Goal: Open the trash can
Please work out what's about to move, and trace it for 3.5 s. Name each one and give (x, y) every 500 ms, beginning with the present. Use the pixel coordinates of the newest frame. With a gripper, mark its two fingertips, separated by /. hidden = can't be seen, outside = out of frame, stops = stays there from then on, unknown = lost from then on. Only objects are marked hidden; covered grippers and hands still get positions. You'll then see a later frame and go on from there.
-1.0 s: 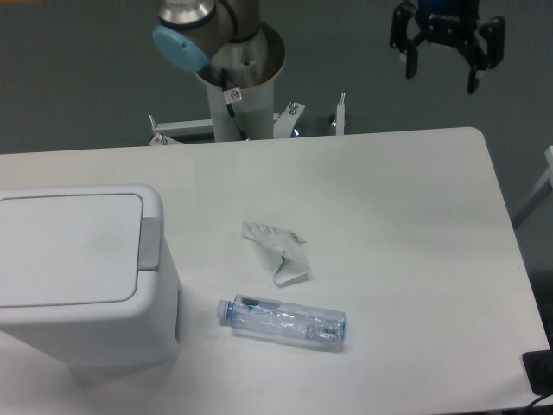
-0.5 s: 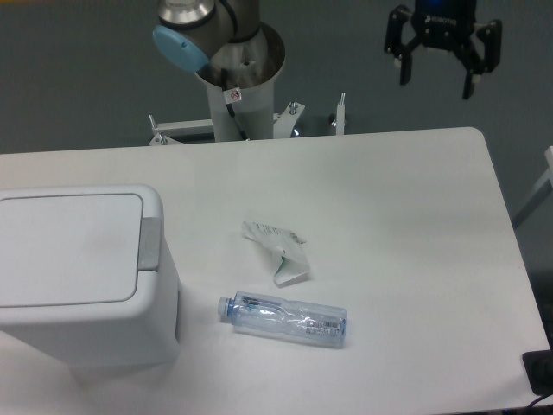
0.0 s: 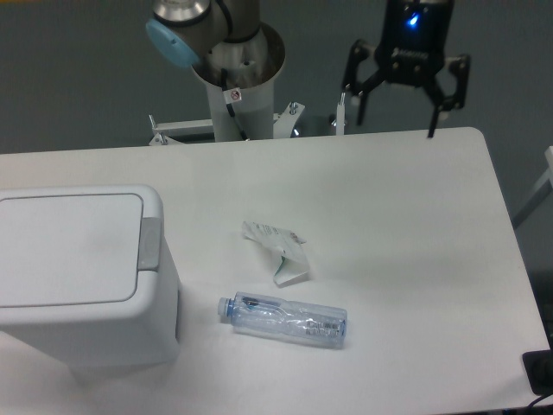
white trash can lid: (69, 250) (69, 250) (69, 250) (69, 250) (69, 250) (66, 245) (17, 246) (5, 246)
gripper: (428, 134)/(363, 122) (319, 220)/(251, 213) (250, 255)/(184, 252) (224, 257)/(158, 252) (217, 259)/(152, 253) (217, 259)/(152, 253) (217, 262)/(152, 256) (312, 243)/(237, 247)

